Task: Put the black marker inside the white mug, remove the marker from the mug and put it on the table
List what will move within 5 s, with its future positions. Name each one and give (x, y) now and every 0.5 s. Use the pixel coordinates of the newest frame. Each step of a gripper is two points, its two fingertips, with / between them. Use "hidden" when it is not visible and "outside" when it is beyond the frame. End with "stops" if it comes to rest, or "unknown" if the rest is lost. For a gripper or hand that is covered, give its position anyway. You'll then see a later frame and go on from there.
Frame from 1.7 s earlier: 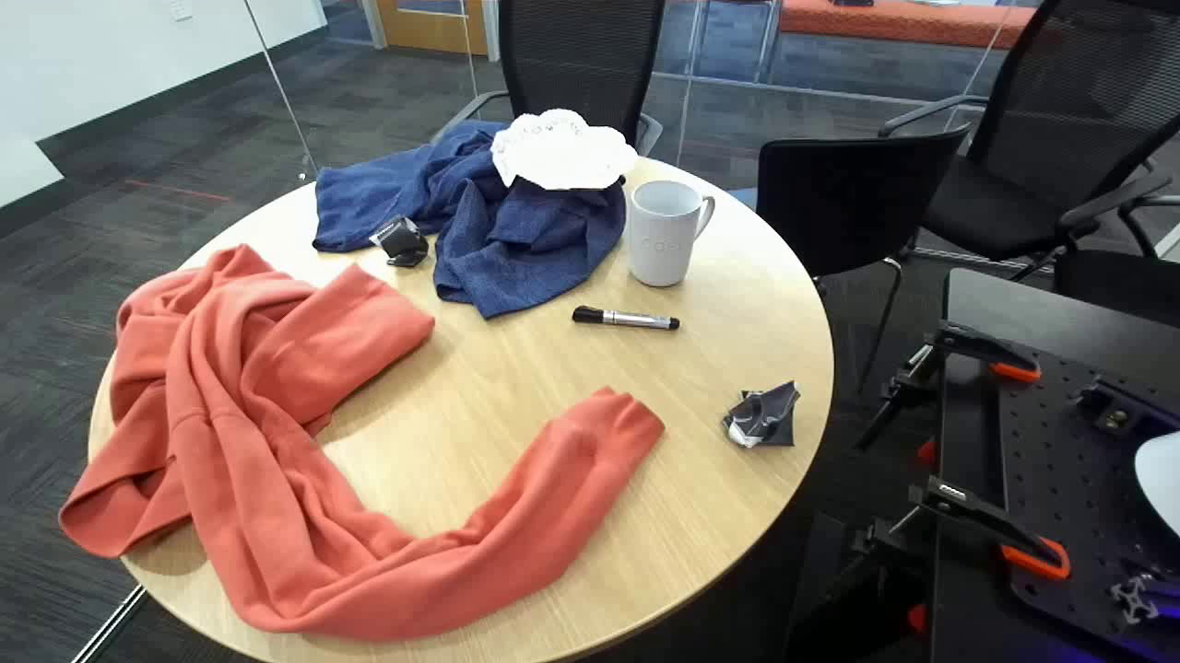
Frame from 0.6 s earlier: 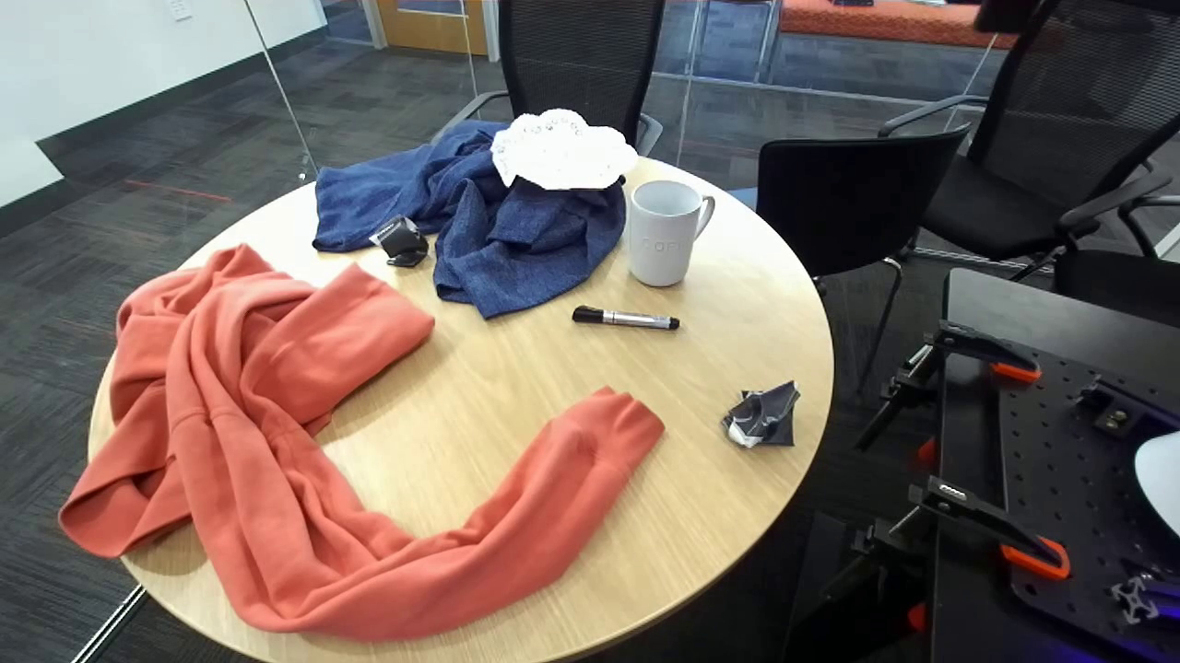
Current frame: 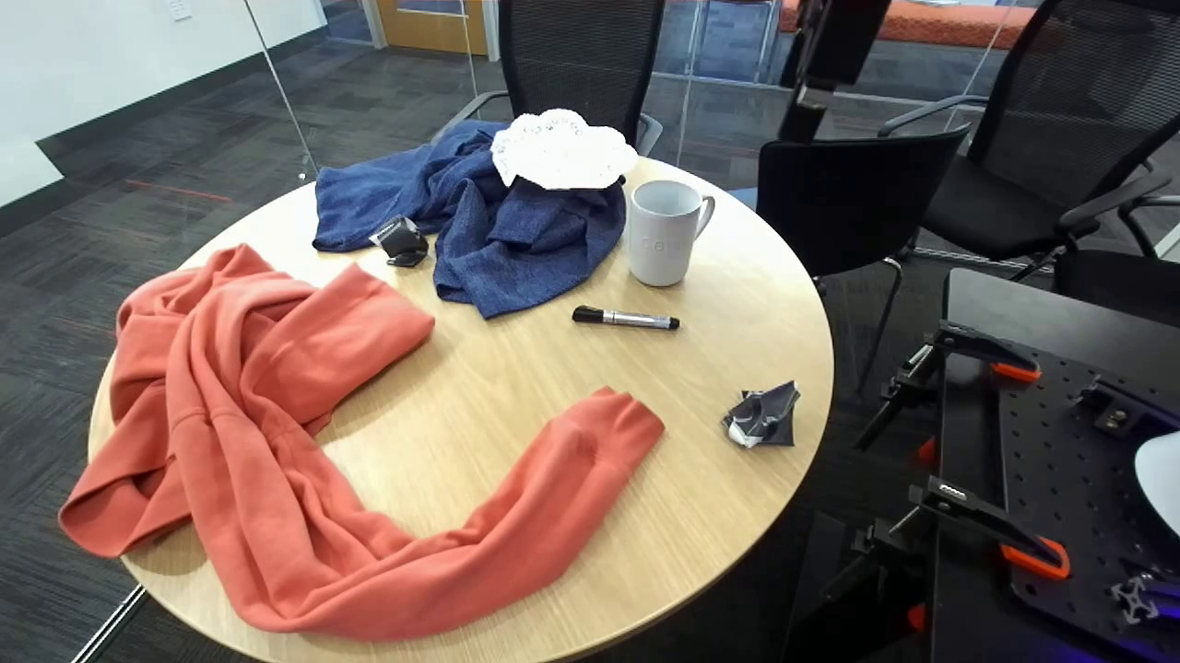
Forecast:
black marker: (625, 319) (625, 319) (625, 319) (625, 319) (625, 319) (625, 319) (625, 319) (625, 319) (625, 320) (619, 317) (611, 277)
gripper: (786, 88)/(789, 138) (721, 144)/(715, 196) (703, 166)/(695, 217) (669, 181)/(656, 233) (639, 222)/(626, 274) (616, 247)/(605, 298) (612, 270)/(605, 318) (610, 283)/(603, 329) (606, 302)/(601, 338) (599, 316)/(598, 326) (573, 271)/(571, 281)

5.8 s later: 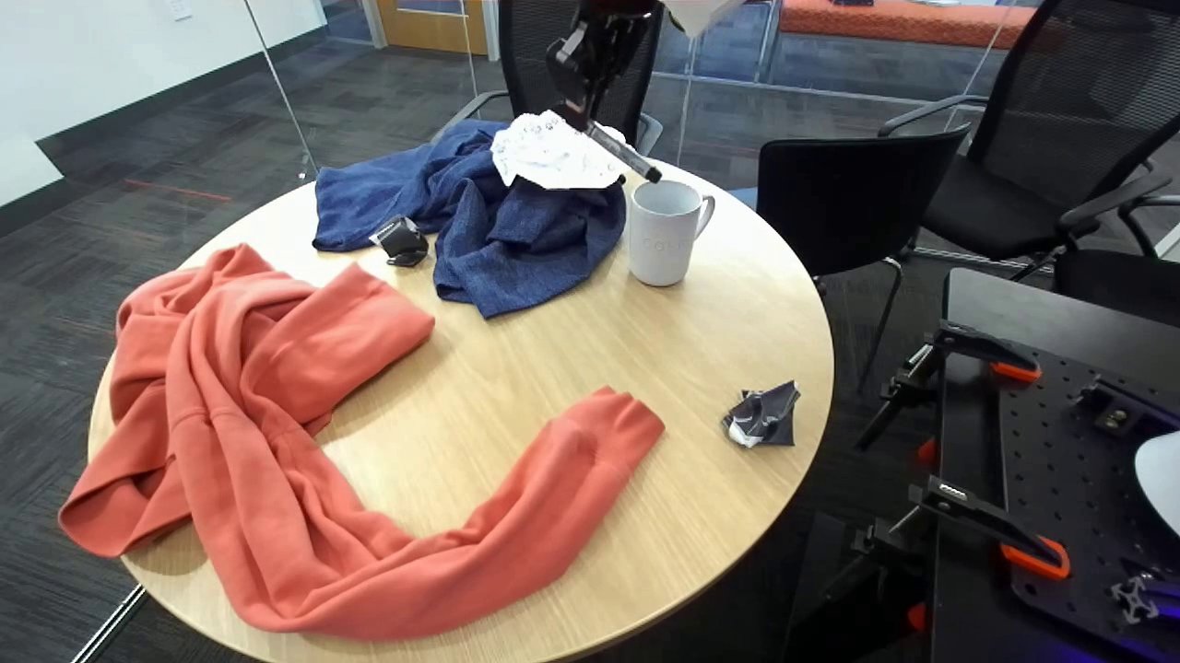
black marker: (608, 142) (611, 116) (614, 90) (629, 75) (642, 63) hidden hidden hidden hidden hidden hidden
gripper: (585, 114)/(575, 122) (594, 56)/(580, 63) (594, 51)/(580, 57) (610, 15)/(595, 20) (641, 10)/(624, 14) (671, 32)/(654, 32) (678, 65)/(662, 65) (676, 98)/(661, 98) (671, 128)/(657, 128) (675, 152)/(658, 152) (694, 153)/(638, 154)

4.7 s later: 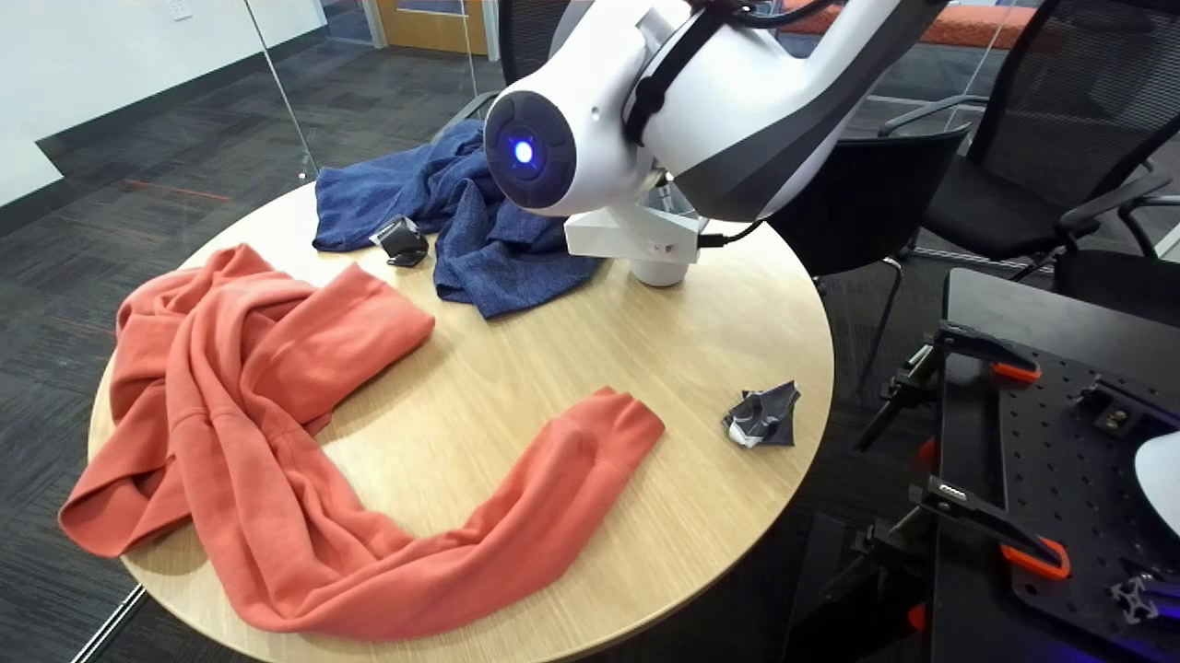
gripper: (685, 154)/(650, 155) (696, 145)/(627, 146) (696, 81)/(621, 86) (698, 32)/(621, 50) (705, 11)/(632, 42) (707, 24)/(644, 64) (712, 47)/(663, 92) (699, 70)/(659, 113) (697, 81)/(658, 124) (683, 130)/(647, 170) (668, 151)/(638, 186)

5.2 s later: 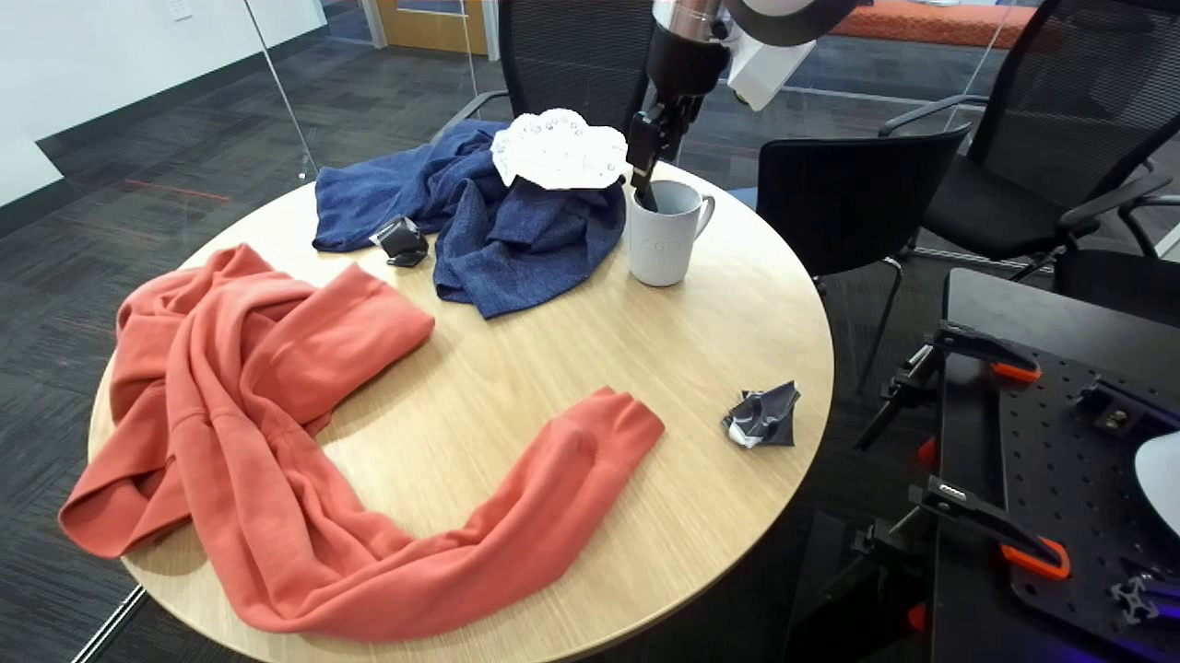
black marker: (655, 225) (655, 225) (655, 225) (654, 225) (653, 226) (653, 225) (654, 217) (659, 195) (656, 131) (630, 138) (626, 195)
gripper: (664, 156)/(640, 184) (667, 158)/(647, 181) (665, 170)/(652, 187) (670, 186)/(657, 202) (664, 196)/(651, 212) (654, 199)/(641, 215) (647, 203)/(639, 212) (652, 166)/(645, 174) (652, 86)/(644, 95) (622, 84)/(615, 95) (608, 174)/(605, 187)

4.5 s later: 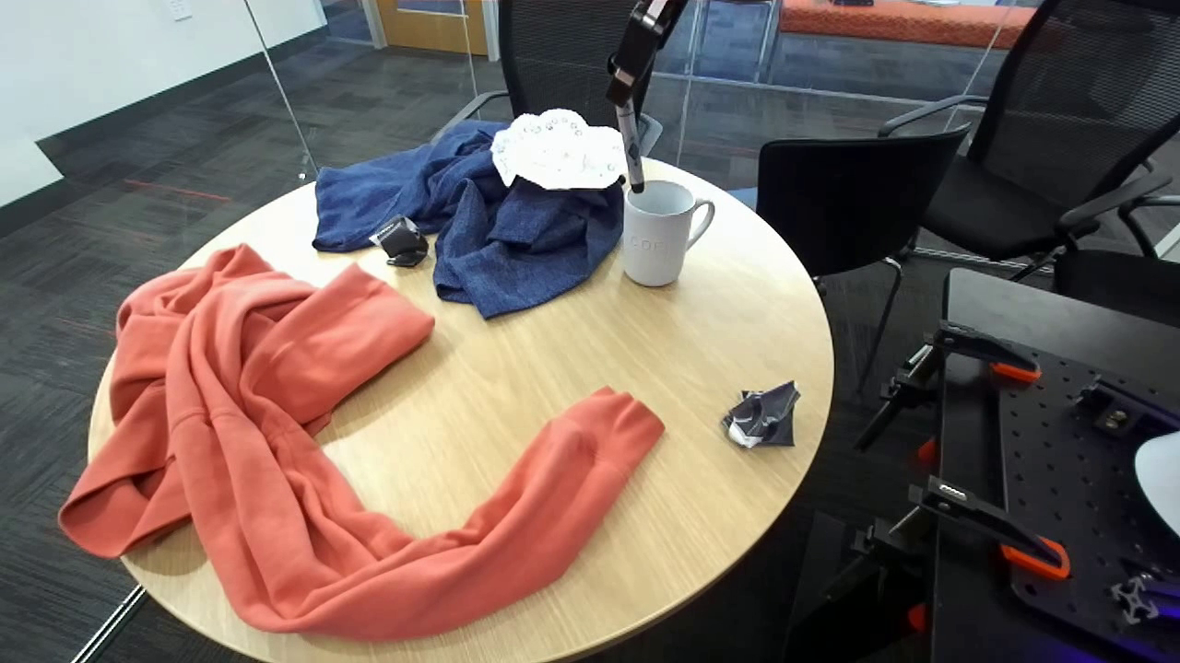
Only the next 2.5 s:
black marker: (629, 138) (626, 199) (623, 259) (618, 310) (602, 324) (594, 329)
gripper: (620, 88)/(613, 99) (609, 180)/(606, 193) (611, 247)/(610, 262) (596, 287)/(597, 302) (584, 277)/(586, 315) (573, 244)/(574, 303)

